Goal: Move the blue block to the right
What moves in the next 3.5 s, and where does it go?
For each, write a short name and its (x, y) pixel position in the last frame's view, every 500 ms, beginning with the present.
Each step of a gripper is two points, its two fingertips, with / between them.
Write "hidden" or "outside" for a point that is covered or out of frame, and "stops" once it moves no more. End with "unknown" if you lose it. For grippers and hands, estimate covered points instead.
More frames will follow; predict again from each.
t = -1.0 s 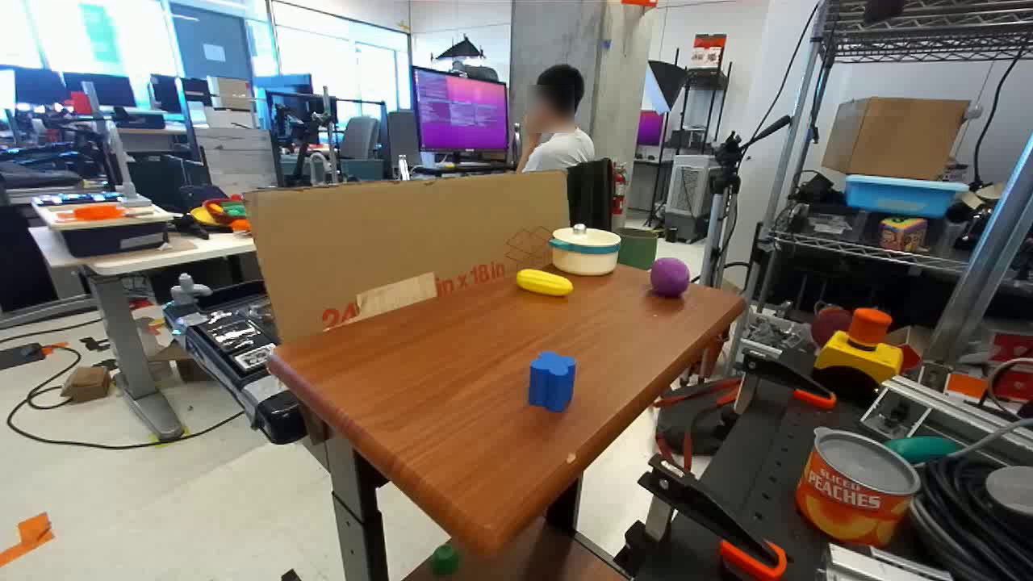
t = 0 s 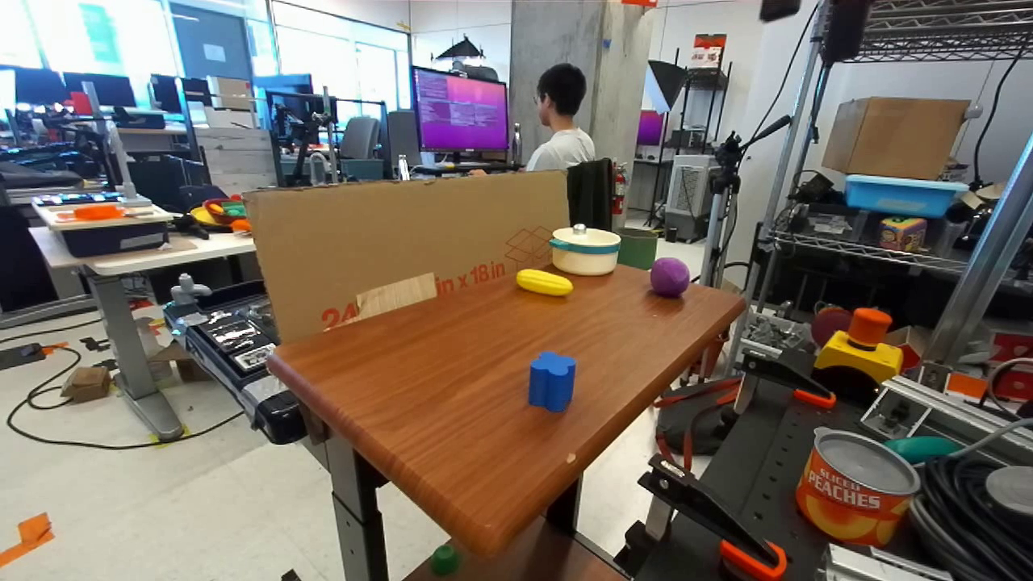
blue block: (552, 382) (552, 382) (552, 382) (552, 382) (555, 372) (577, 322) (604, 304) (632, 294)
gripper: (841, 58)/(786, 20) (717, 218)/(658, 242) (632, 298)/(576, 340) (590, 342)/(538, 395) (566, 374)/(544, 401) (585, 327)/(565, 350) (635, 278)/(615, 294) (651, 289)/(631, 303)

